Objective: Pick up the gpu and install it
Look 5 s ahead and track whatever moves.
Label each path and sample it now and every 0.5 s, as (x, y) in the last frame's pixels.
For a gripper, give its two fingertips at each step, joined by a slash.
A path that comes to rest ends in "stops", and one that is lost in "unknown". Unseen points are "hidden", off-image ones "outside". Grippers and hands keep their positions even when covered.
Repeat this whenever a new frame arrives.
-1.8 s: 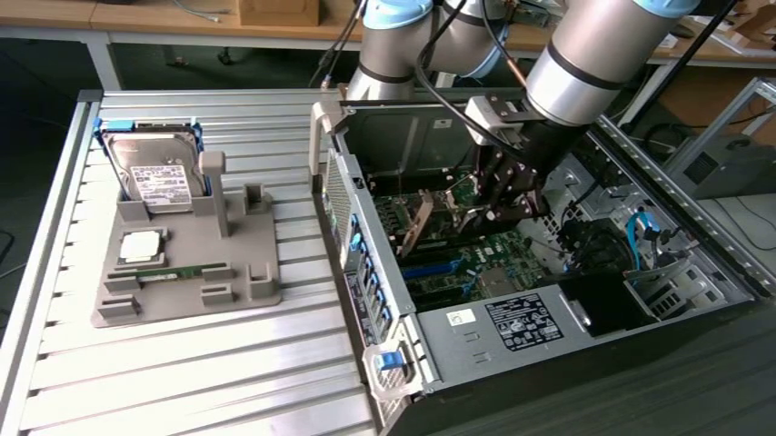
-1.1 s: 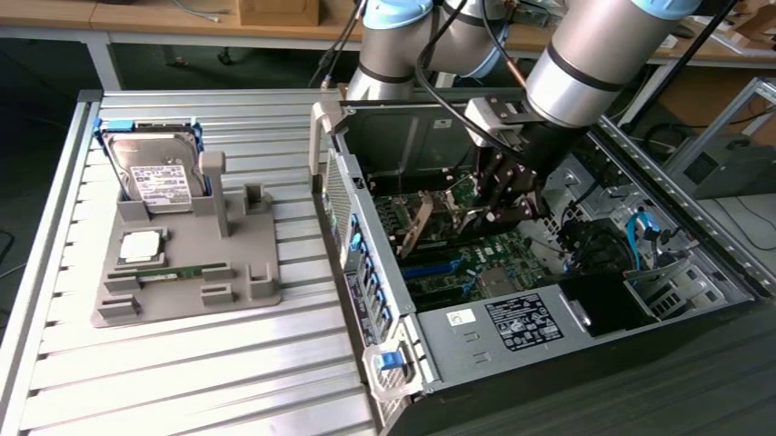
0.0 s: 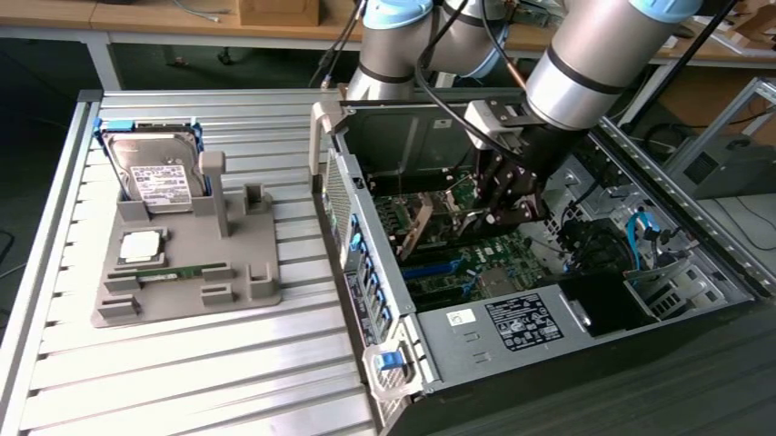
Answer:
graphics card with metal bracket: (452, 234) (452, 235) (451, 235) (449, 237) (446, 237) (443, 239) (440, 240) (437, 242) (434, 243) stops
gripper: (496, 193)/(502, 202) (496, 194)/(502, 203) (495, 194)/(501, 204) (492, 196)/(498, 206) (489, 197)/(494, 207) (486, 199)/(491, 209) (480, 201)/(486, 211) (476, 203)/(482, 213) (475, 206)/(480, 216) (472, 210)/(477, 220) (469, 212)/(474, 222)

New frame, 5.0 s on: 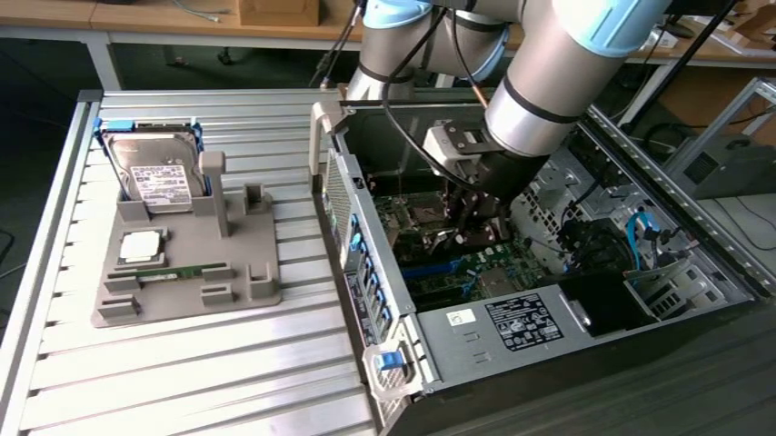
gripper: (469, 212)/(474, 222) (468, 217)/(473, 227) (464, 218)/(469, 228) (460, 220)/(465, 230) stops

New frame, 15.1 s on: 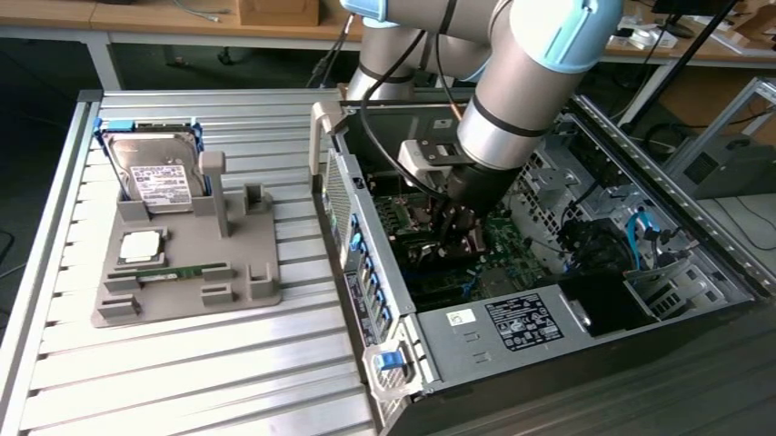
gripper: (452, 228)/(456, 237) (451, 229)/(456, 238) (451, 229)/(455, 239) (451, 229)/(455, 239) (451, 230)/(455, 240) (451, 230)/(455, 240) (450, 228)/(456, 242) (451, 223)/(458, 236) (454, 212)/(459, 224) (457, 209)/(458, 211) (466, 209)/(466, 209)

